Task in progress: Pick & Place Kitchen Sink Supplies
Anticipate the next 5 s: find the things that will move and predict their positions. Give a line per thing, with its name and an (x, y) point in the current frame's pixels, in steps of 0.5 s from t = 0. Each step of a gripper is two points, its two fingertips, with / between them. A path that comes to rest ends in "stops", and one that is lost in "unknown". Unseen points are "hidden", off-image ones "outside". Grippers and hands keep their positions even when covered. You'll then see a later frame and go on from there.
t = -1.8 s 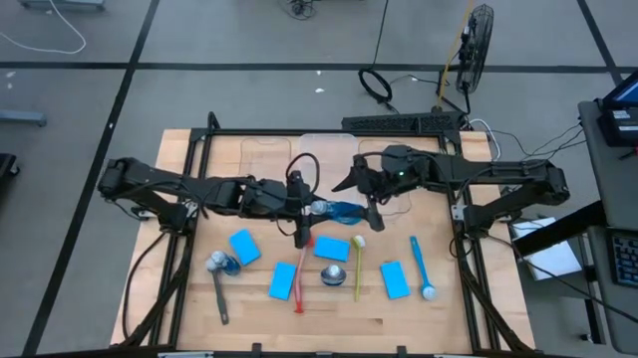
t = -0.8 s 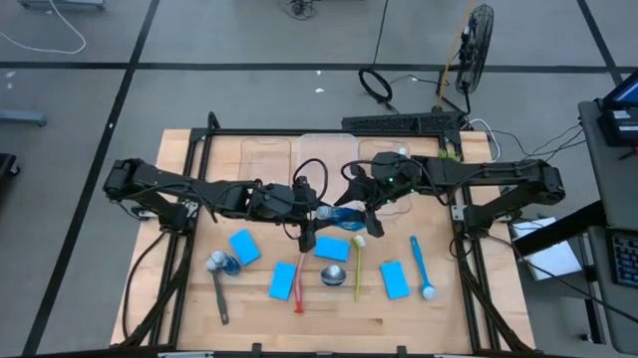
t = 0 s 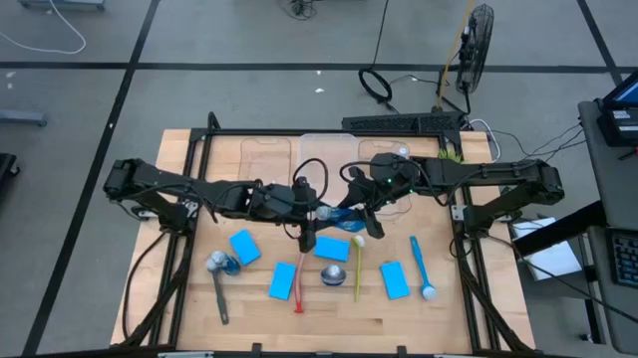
blue dish soap bottle: (343, 218) (349, 202) (376, 167) (388, 163) (389, 160) (384, 159) (377, 159) stops
robot's left gripper: (334, 209)/(337, 222) (328, 204)/(333, 226) (322, 205)/(326, 226) (314, 204)/(320, 226) (310, 193)/(316, 214) (295, 184)/(302, 206) (286, 182)/(293, 202) stops
robot's right gripper: (337, 216)/(335, 209) (344, 200)/(343, 193) (371, 164)/(373, 157) (383, 160)/(386, 154) (385, 158)/(389, 154) (381, 154)/(385, 150) (373, 154)/(377, 151) stops

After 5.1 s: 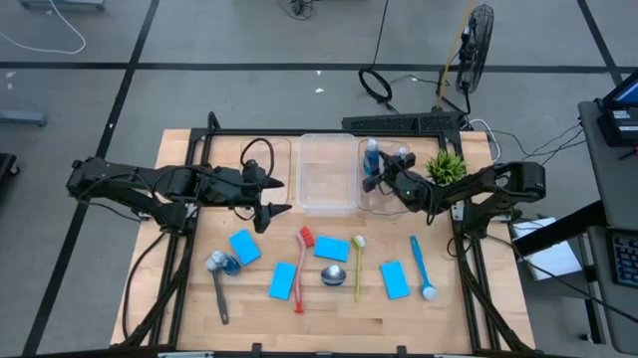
robot's left gripper: (285, 184)/(292, 205) (286, 184)/(292, 204) (285, 184)/(292, 205) (286, 184)/(292, 204) (286, 184)/(292, 204) (286, 184)/(292, 204) (273, 194)/(282, 211) (244, 232)/(256, 243) (219, 239)/(236, 247) (207, 255)/(230, 255) (202, 256)/(225, 253)
robot's right gripper: (368, 157)/(377, 152) (368, 156)/(377, 151) (372, 146)/(382, 140) (390, 136)/(400, 130) (399, 155)/(408, 146) (398, 186)/(403, 175) (398, 203)/(401, 192) stops

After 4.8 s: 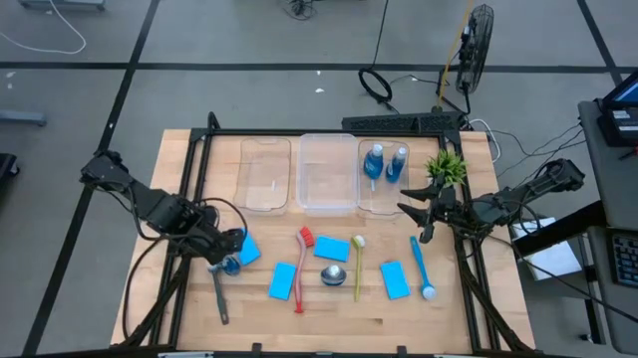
robot's left gripper: (206, 253)/(229, 251) (202, 259)/(225, 255) (205, 260)/(228, 256) (207, 260)/(228, 255) (213, 261)/(227, 258) (218, 262)/(226, 260) (215, 264)/(231, 260) (215, 258)/(235, 253) (217, 256)/(230, 253) stops

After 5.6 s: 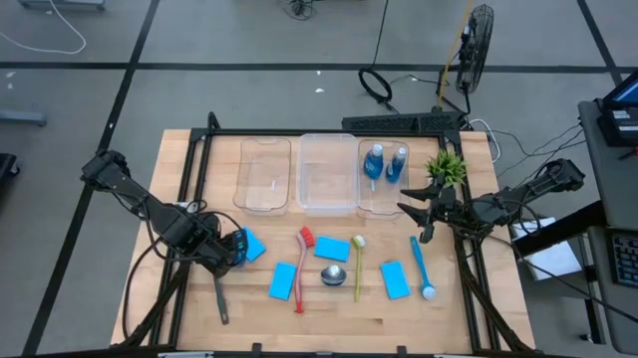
blue dish soap bottle: (233, 258) (235, 255) (237, 254) (238, 257) (240, 265) (277, 242) (313, 220) (346, 199) (367, 181) (383, 168) (390, 164)
robot's left gripper: (217, 253)/(235, 248) (221, 248)/(236, 245) (223, 247)/(233, 245) (219, 255)/(229, 254) (226, 256)/(236, 257) (266, 233)/(274, 234) (295, 207)/(301, 208) (327, 191)/(334, 193) (350, 175)/(357, 178) (366, 158)/(373, 161) (371, 156)/(378, 158)
robot's right gripper: (398, 203)/(401, 192) (398, 203)/(401, 192) (398, 203)/(401, 192) (398, 203)/(401, 192) (399, 201)/(402, 190) (396, 200)/(400, 188) (397, 198)/(401, 186) (398, 193)/(404, 180) (399, 186)/(405, 174) (391, 188)/(399, 176) (385, 185)/(398, 170)

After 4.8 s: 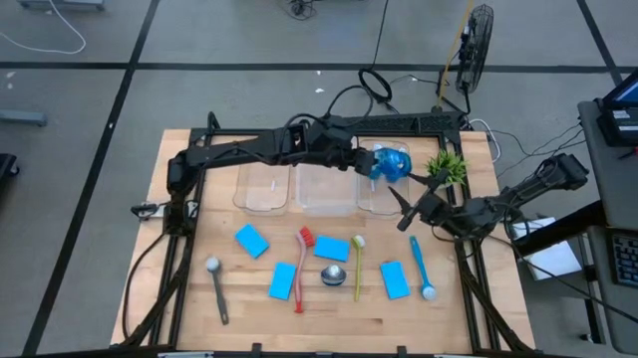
blue dish soap bottle: (389, 163) (391, 166) (393, 168) (394, 170) (394, 169) (394, 168) (394, 167) (393, 169) (391, 172) (385, 175) (378, 178)
robot's right gripper: (389, 186)/(400, 171) (379, 178)/(392, 165) (373, 174)/(386, 162) (372, 173)/(385, 161) (375, 171)/(384, 162) (376, 169)/(383, 163) (379, 166)/(381, 165) (385, 170)/(390, 166) (395, 171)/(408, 162) (389, 178)/(406, 165) (382, 182)/(398, 169)

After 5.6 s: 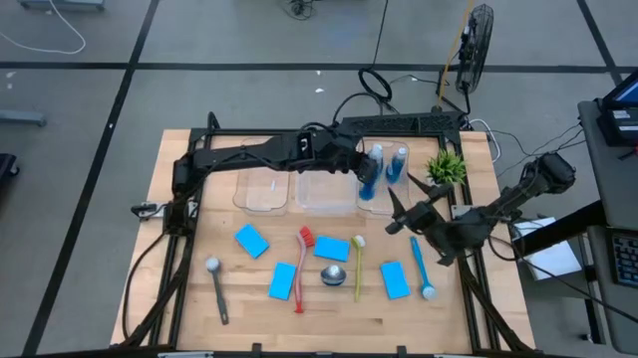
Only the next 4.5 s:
blue dish soap bottle: (369, 182) (386, 198) stops
robot's left gripper: (369, 157)/(374, 160) (376, 164)/(377, 164) (371, 155)/(372, 156) (342, 150)/(343, 150) (315, 164)/(317, 165) (293, 173)/(295, 175) (275, 185)/(278, 188) (257, 190)/(259, 194) (249, 196)/(251, 199) (246, 198)/(248, 200)
robot's right gripper: (390, 188)/(407, 174) (393, 188)/(409, 175) (393, 187)/(409, 175) (393, 186)/(408, 174) (397, 187)/(413, 174) (406, 188)/(421, 174) (415, 190)/(429, 175) (411, 206)/(420, 190) (395, 227)/(403, 208) (380, 250)/(386, 229)

